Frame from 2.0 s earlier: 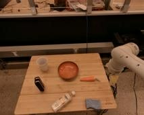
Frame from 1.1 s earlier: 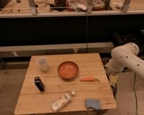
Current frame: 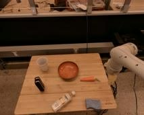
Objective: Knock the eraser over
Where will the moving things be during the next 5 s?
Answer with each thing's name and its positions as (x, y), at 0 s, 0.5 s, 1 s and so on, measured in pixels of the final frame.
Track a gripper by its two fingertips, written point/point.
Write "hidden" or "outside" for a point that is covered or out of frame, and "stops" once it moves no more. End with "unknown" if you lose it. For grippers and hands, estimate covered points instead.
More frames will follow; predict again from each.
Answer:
robot's right gripper: (108, 82)/(104, 66) (107, 81)/(103, 65) (106, 81)/(101, 65) (105, 80)/(100, 64) (104, 80)/(99, 64) (103, 80)/(97, 64) (101, 79)/(96, 63) (100, 79)/(94, 63) (99, 78)/(93, 62) (97, 77)/(91, 62) (96, 77)/(89, 62)

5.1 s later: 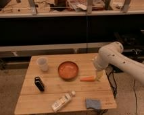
robot's right gripper: (96, 77)/(89, 62) (94, 76)/(87, 61) (93, 76)/(86, 61) (91, 75)/(84, 60) (90, 75)/(83, 60) (89, 74)/(81, 60) (88, 73)/(80, 59) (86, 73)/(78, 59) (85, 72)/(77, 58) (84, 71)/(77, 58) (83, 71)/(75, 57)

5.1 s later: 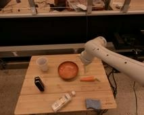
robot's right gripper: (83, 71)/(75, 57) (83, 70)/(74, 57) (82, 70)/(74, 56) (81, 69)/(72, 56) (80, 68)/(71, 56) (79, 68)/(70, 55) (78, 67)/(68, 54) (77, 66)/(67, 54) (76, 65)/(66, 53) (75, 64)/(64, 53) (74, 64)/(63, 52)

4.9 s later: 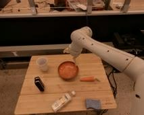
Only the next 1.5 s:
robot's right gripper: (74, 64)/(63, 52) (73, 63)/(62, 52) (71, 62)/(60, 51) (69, 62)/(58, 51)

